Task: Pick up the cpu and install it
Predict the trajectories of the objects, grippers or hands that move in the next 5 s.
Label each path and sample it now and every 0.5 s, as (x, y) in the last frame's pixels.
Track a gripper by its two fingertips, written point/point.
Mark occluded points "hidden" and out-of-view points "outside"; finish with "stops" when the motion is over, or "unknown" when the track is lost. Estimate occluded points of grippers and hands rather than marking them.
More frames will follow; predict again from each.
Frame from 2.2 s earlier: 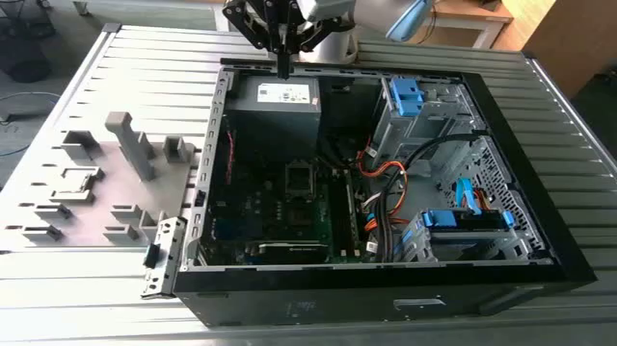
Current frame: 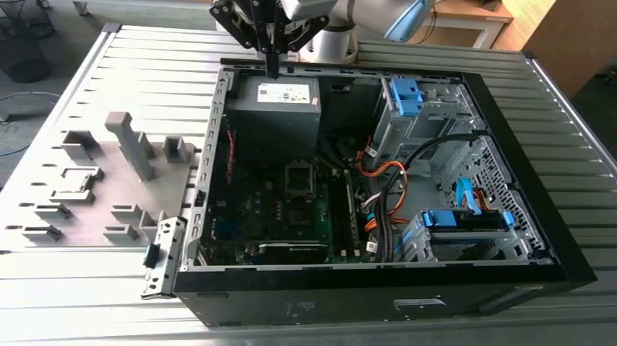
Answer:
gripper: (274, 77)/(274, 77) (269, 77)/(269, 77) (263, 77)/(263, 77) (258, 77)/(257, 77) (252, 77)/(251, 77) (246, 77)/(245, 77) (240, 77)/(240, 77) (235, 77)/(234, 77) (229, 77)/(229, 77) (224, 77)/(224, 77) (218, 77)/(218, 77)

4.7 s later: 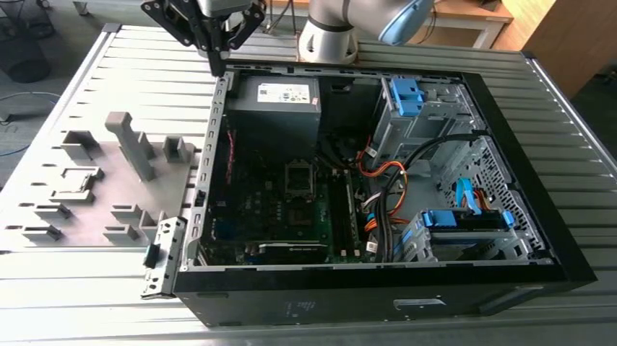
gripper: (222, 77)/(221, 77) (216, 77)/(216, 77) (209, 77)/(209, 77) (204, 76)/(204, 76) (203, 76)/(202, 76) (201, 76)/(201, 76) (198, 76)/(198, 76) (195, 77)/(194, 77) (190, 77)/(190, 77) (186, 78)/(185, 78) (185, 78)/(184, 78)

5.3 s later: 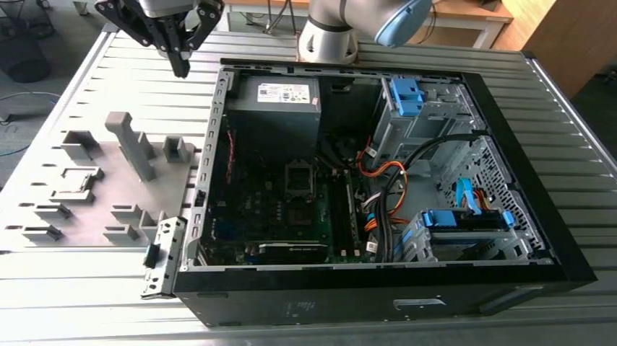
gripper: (185, 78)/(184, 78) (185, 80)/(184, 80) (182, 82)/(182, 82) (178, 84)/(178, 84) (174, 85)/(174, 85) (174, 85)/(173, 85) (174, 85)/(173, 85) (174, 85)/(173, 85) (169, 86)/(168, 86) (163, 87)/(163, 87) (157, 88)/(157, 88)

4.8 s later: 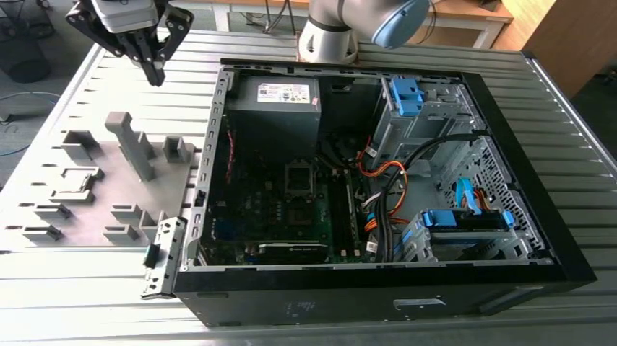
gripper: (160, 87)/(159, 87) (153, 89)/(153, 89) (146, 90)/(145, 90) (137, 91)/(137, 91) (127, 92)/(127, 92) (117, 94)/(116, 94) (108, 95)/(108, 95) (101, 96)/(101, 96) (96, 98)/(96, 98) (92, 101)/(91, 101) (88, 103)/(87, 103)

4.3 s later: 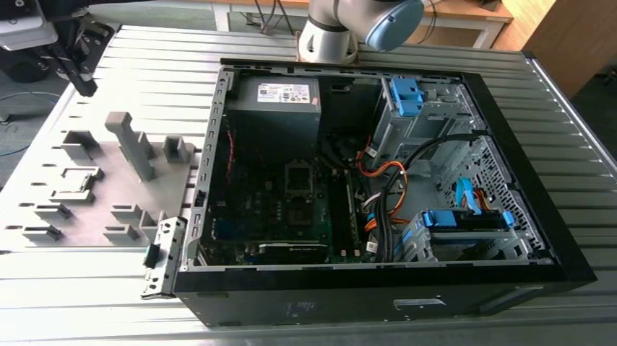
gripper: (94, 100)/(93, 100) (89, 102)/(89, 102) (86, 105)/(86, 105) (85, 108)/(85, 107) (85, 108)/(85, 108) (85, 108)/(84, 108) (83, 111)/(83, 111) (82, 114)/(82, 114) (82, 119)/(81, 119) (82, 122)/(81, 122) (81, 125)/(81, 125)

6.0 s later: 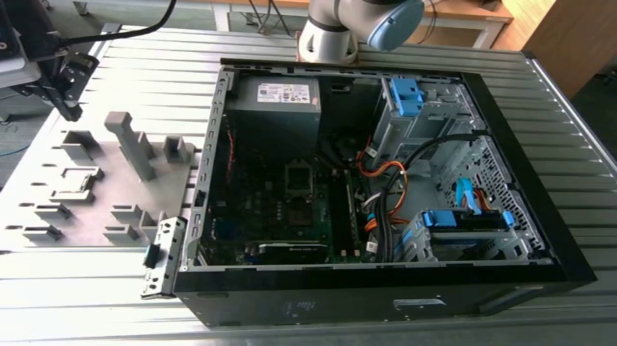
gripper: (79, 125)/(78, 125) (79, 125)/(78, 125) (78, 125)/(78, 125) (73, 126)/(72, 126) (66, 128)/(66, 128) (60, 130)/(60, 130) (56, 133)/(56, 133) (55, 134)/(54, 134) (55, 134)/(54, 134) (55, 135)/(55, 135) (57, 140)/(56, 140)

